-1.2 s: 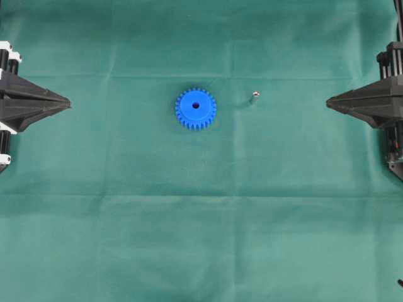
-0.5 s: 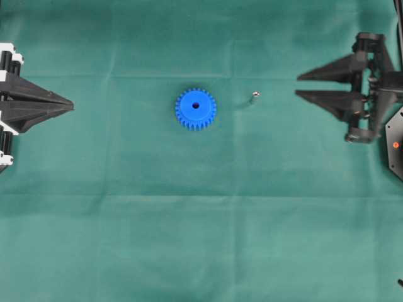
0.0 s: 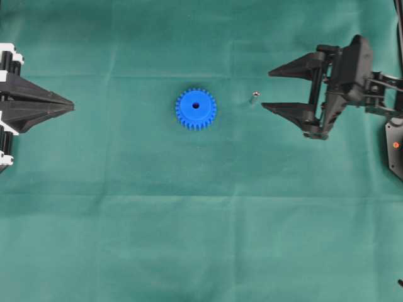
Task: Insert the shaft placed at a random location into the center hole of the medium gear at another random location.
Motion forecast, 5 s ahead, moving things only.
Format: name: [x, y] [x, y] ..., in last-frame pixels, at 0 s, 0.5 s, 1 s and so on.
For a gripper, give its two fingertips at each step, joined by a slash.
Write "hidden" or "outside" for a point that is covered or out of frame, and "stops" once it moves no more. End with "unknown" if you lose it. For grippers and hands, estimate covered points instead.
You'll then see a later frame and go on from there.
small metal shaft: [254, 98] [254, 98] [254, 98] [254, 96] [247, 95] [239, 94] [231, 93] [207, 96] [195, 97] [196, 100] [196, 103]
robot's right gripper: [260, 106]/[267, 70] [250, 108]/[259, 76] [248, 101]/[252, 84] [249, 95]/[250, 90] [248, 86]/[250, 81] [248, 85]/[249, 80] [231, 88]/[233, 83] [194, 95]/[195, 90] [187, 96]/[189, 91] [189, 100]/[190, 94] [190, 103]/[191, 98]

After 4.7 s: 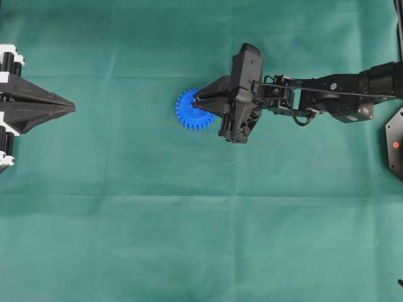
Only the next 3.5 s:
robot's right gripper: [189, 101]/[190, 96] [189, 104]/[190, 98] [189, 104]/[190, 98] [186, 117]/[192, 85] [184, 109]/[191, 75] [193, 109]/[200, 74] [228, 105]/[234, 68] [254, 106]/[260, 68]

